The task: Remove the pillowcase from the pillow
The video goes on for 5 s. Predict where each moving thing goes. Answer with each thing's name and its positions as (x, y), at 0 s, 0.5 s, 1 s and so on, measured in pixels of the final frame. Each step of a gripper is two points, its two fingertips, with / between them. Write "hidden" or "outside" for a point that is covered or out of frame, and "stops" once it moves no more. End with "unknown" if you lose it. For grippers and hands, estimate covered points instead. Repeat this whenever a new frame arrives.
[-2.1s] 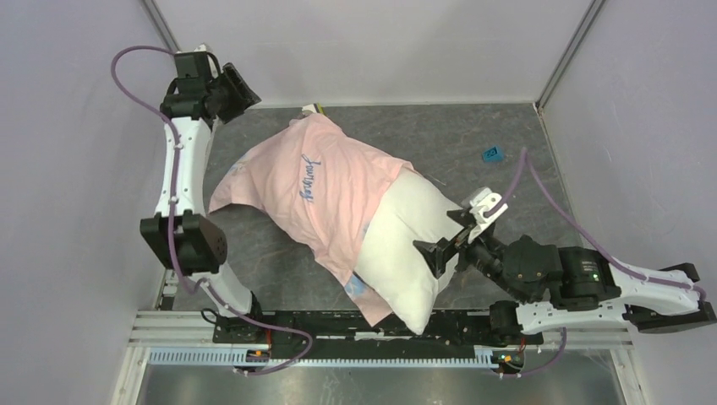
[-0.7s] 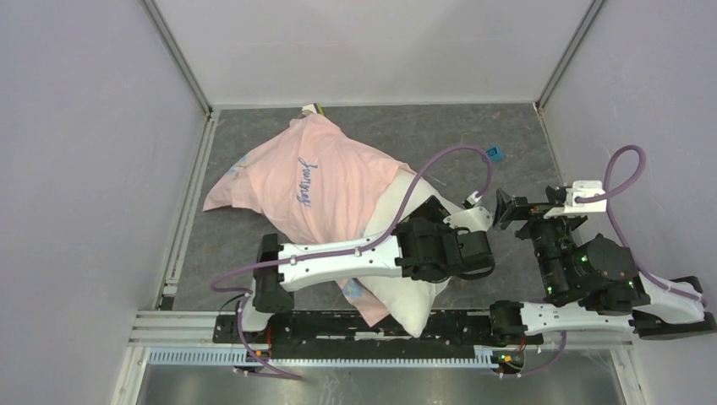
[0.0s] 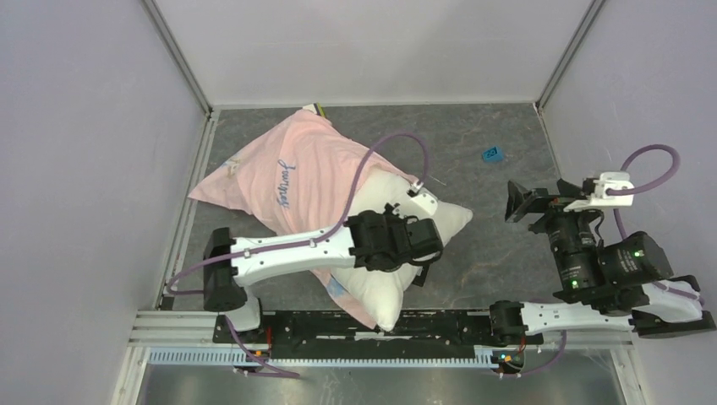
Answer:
white pillow: (345, 217) (312, 199) (306, 196) (304, 203) (303, 214) (303, 225) (294, 236) (289, 233) (305, 228) (332, 225) (357, 220)
pink pillowcase: (294, 188) (275, 177) (284, 183) (283, 182) (279, 178) (275, 174) (261, 181) (258, 186) (268, 179) (285, 167) (302, 152)
robot's left gripper: (381, 228)/(381, 228) (306, 184)/(306, 184) (286, 172)/(286, 172) (282, 172)/(282, 172) (275, 178)/(275, 178) (266, 180)/(305, 195) (323, 212)/(357, 239) (319, 239)/(347, 266) (315, 239)/(315, 239) (319, 228)/(319, 228) (390, 261)/(390, 261)
robot's right gripper: (509, 178)/(555, 177) (427, 161)/(472, 148) (436, 159)/(470, 151) (374, 217)/(389, 192) (343, 179)/(352, 163) (339, 173)/(339, 173) (330, 175)/(330, 175) (329, 177)/(329, 177) (324, 170)/(324, 170) (331, 110)/(331, 110) (351, 100)/(351, 100)

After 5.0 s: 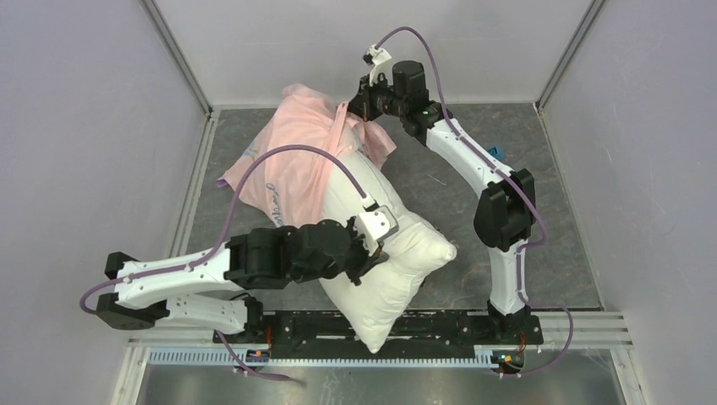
white pillow: (356, 222) (363, 216) (367, 213) (368, 213) (367, 218) (366, 222) (366, 222) (359, 222) (351, 222) (361, 223) (379, 226)
pink pillowcase: (300, 156) (317, 145) (330, 140) (329, 139) (344, 135) (356, 133) (356, 134) (363, 136) (369, 139) stops
robot's left gripper: (388, 259)/(388, 259) (393, 266)/(393, 266) (387, 264)/(387, 264) (388, 266)/(388, 266) (351, 212)/(376, 228) (327, 196)/(359, 214) (313, 174)/(344, 187) (310, 159)/(332, 165) (329, 152)/(329, 152) (336, 136)/(336, 136) (329, 145)/(329, 145)
robot's right gripper: (349, 103)/(349, 103) (383, 101)/(386, 100) (398, 123)/(423, 112) (373, 186)/(389, 175) (381, 179)/(381, 179) (383, 184)/(383, 184) (383, 185)/(383, 185) (381, 186)/(381, 186) (376, 190)/(376, 190) (398, 194)/(398, 194) (422, 182)/(449, 169)

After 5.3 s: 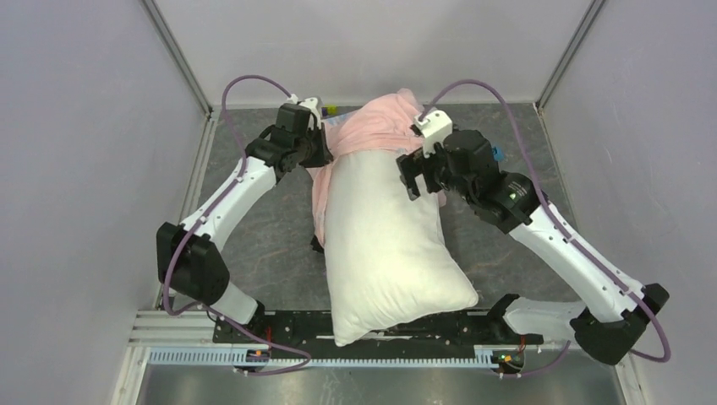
white pillow: (388, 227) (394, 229) (399, 229) (406, 219) (412, 210) (410, 212) (410, 210) (410, 210) (412, 210) stops
pink pillowcase: (372, 135) (383, 135) (379, 142) (350, 168) (320, 193) (318, 196) (328, 183) (328, 183) (333, 181) stops
robot's left gripper: (331, 158)/(331, 158) (341, 160)/(341, 160) (349, 160)/(349, 160) (340, 144)/(340, 144) (316, 144)/(316, 144) (264, 164)/(296, 154) (250, 206)/(269, 180) (284, 206)/(291, 181) (269, 194)/(272, 174) (274, 194)/(281, 168) (275, 176)/(275, 176)
robot's right gripper: (403, 176)/(434, 156) (324, 229)/(347, 197) (361, 243)/(375, 225) (409, 200)/(409, 200) (441, 186)/(441, 186) (431, 193)/(431, 193) (423, 189)/(423, 189) stops

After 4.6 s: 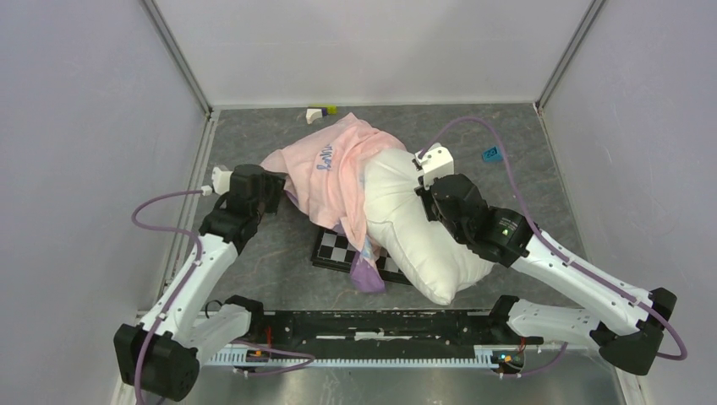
white pillow: (413, 210) (417, 210) (420, 207) (408, 223) (409, 224) (415, 224) (436, 207) (457, 188) (532, 186) (513, 181) (478, 150)
pink pillowcase: (335, 179) (331, 178) (324, 169) (319, 175) (319, 174) (324, 171) (319, 171) (313, 171) (310, 183) stops
robot's left gripper: (280, 191)/(285, 174) (256, 172)/(256, 172) (222, 132)/(222, 132) (239, 129)/(239, 129) (238, 126)/(238, 126) (235, 123)/(235, 123) (217, 124)/(217, 124) (217, 145)/(217, 145) (193, 147)/(193, 147) (213, 118)/(213, 118) (200, 113)/(200, 113)
robot's right gripper: (426, 188)/(426, 188) (433, 188)/(433, 188) (466, 167)/(466, 167) (416, 209)/(442, 185) (349, 225)/(368, 190) (390, 215)/(390, 215) (457, 168)/(457, 168) (494, 166)/(494, 166) (548, 168)/(548, 168) (537, 147)/(537, 147) (485, 102)/(485, 102)

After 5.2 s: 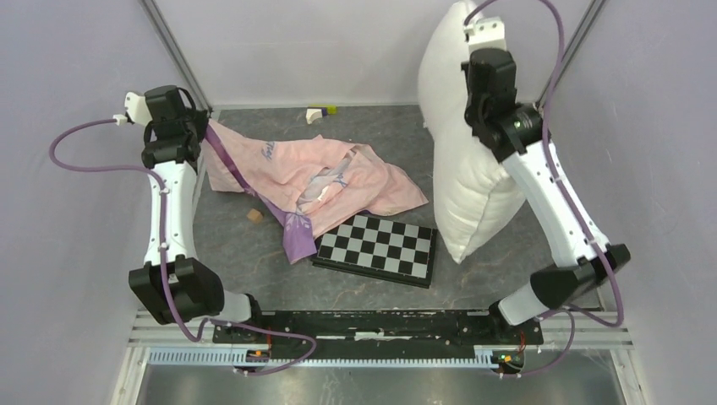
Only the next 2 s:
white pillow: (472, 136) (458, 147) (445, 157) stops
pink pillowcase: (310, 182) (307, 184) (305, 186) (297, 184) (294, 183)
robot's left gripper: (202, 115)/(202, 115) (208, 131)/(218, 103) (243, 144)/(270, 126) (244, 193)/(271, 180) (256, 203)/(285, 198)
robot's right gripper: (497, 77)/(497, 77) (473, 119)/(503, 112) (464, 130)/(503, 122) (485, 195)/(521, 195) (477, 208)/(510, 207)

